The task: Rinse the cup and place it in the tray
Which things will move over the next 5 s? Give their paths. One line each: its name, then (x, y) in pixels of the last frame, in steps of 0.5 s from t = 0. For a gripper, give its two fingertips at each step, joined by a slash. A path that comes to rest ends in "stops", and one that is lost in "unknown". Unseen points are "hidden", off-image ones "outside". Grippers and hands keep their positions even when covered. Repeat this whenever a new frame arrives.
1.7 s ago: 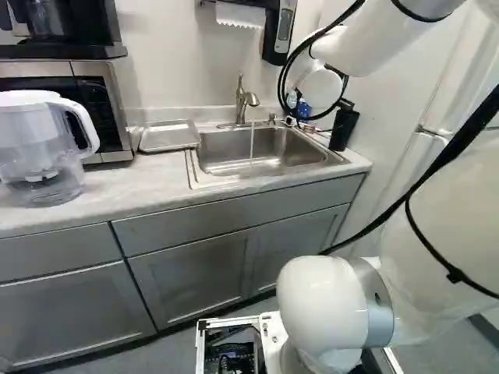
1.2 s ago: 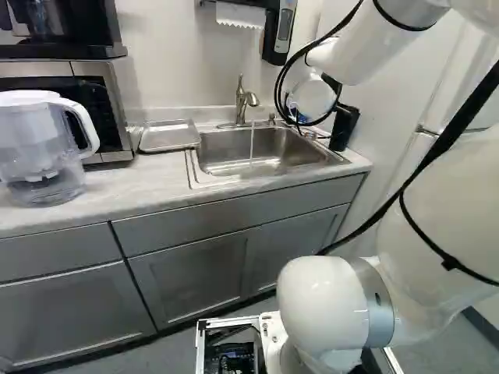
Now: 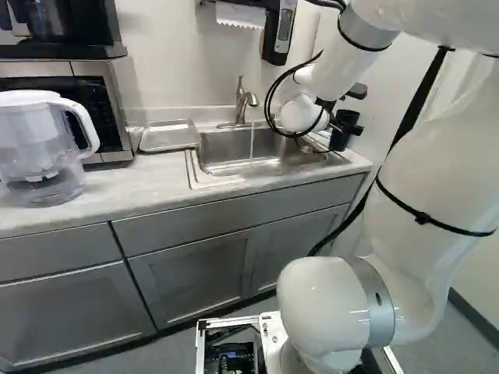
black cup: (343, 130) (343, 130) (343, 130) (343, 130) (344, 130) (345, 127) (346, 121) (345, 113) (340, 102) (330, 92) (319, 88)
black robot gripper: (334, 118)/(361, 131) (334, 124)/(361, 137) (334, 125)/(360, 139) (333, 123)/(359, 137) (336, 124)/(353, 134) (339, 120)/(351, 129) (340, 115)/(353, 124) (339, 106)/(353, 115) (334, 96)/(349, 103) (323, 88)/(340, 94) (311, 84)/(330, 89)

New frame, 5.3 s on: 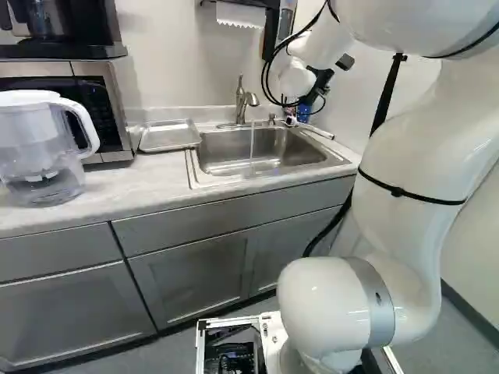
black cup: (313, 87) (307, 87) (302, 88) (298, 90) (296, 92) (295, 95) (294, 97) (293, 98) (292, 101) (291, 108) (289, 113)
black robot gripper: (304, 84)/(324, 88) (298, 84)/(318, 87) (292, 85)/(312, 87) (289, 87)/(308, 88) (287, 89)/(307, 90) (286, 91)/(305, 92) (284, 92)/(303, 94) (283, 93)/(302, 95) (281, 97)/(301, 98) (280, 103)/(300, 105) (279, 109)/(298, 110)

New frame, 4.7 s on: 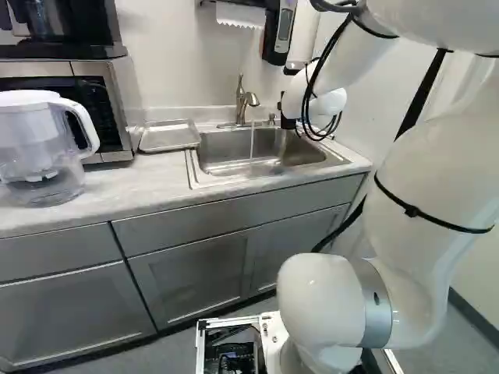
black cup: (290, 110) (288, 115) (286, 119) (282, 124) (277, 126) (272, 128) (267, 129) (264, 129) (260, 129) stops
black robot gripper: (280, 106)/(299, 107) (278, 111)/(298, 111) (276, 115)/(296, 116) (272, 120)/(291, 120) (267, 122)/(286, 123) (263, 124)/(281, 125) (258, 125)/(277, 125) (254, 126)/(273, 126) (250, 126)/(269, 126) stops

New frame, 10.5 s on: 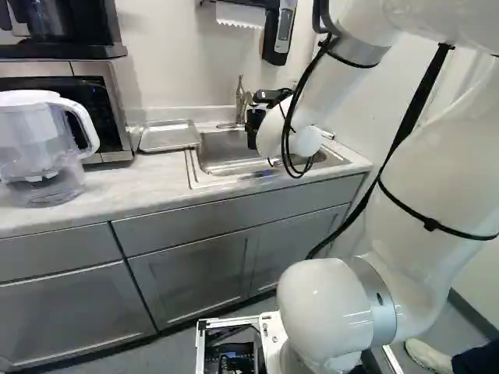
black cup: (257, 129) (246, 129) (235, 128) (229, 122) (228, 116) (226, 109) (225, 101) (223, 93) stops
black robot gripper: (247, 126)/(266, 126) (236, 126)/(255, 126) (225, 125)/(245, 125) (219, 120)/(240, 120) (218, 114)/(239, 114) (216, 106)/(237, 106) (214, 98)/(236, 98) (212, 90)/(235, 90) (211, 87)/(234, 87) stops

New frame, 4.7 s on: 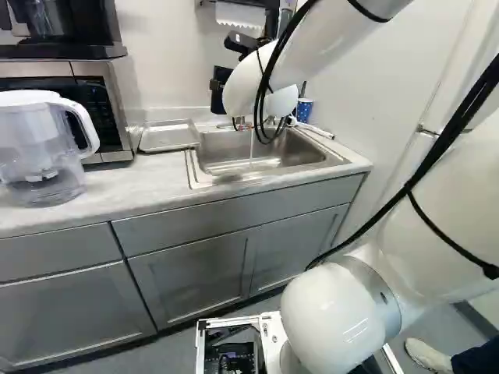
black cup: (221, 90) (221, 90) (218, 90) (215, 90) (213, 89) (212, 89) (212, 88) (212, 87) (212, 86) stops
black robot gripper: (211, 84)/(233, 88) (211, 83)/(233, 88) (207, 83)/(229, 88) (206, 81)/(227, 90) (207, 79)/(225, 92) (208, 77)/(222, 94) (210, 76)/(221, 96) (213, 76)/(218, 97) (216, 75)/(214, 97) (218, 75)/(211, 96) (220, 75)/(210, 94)

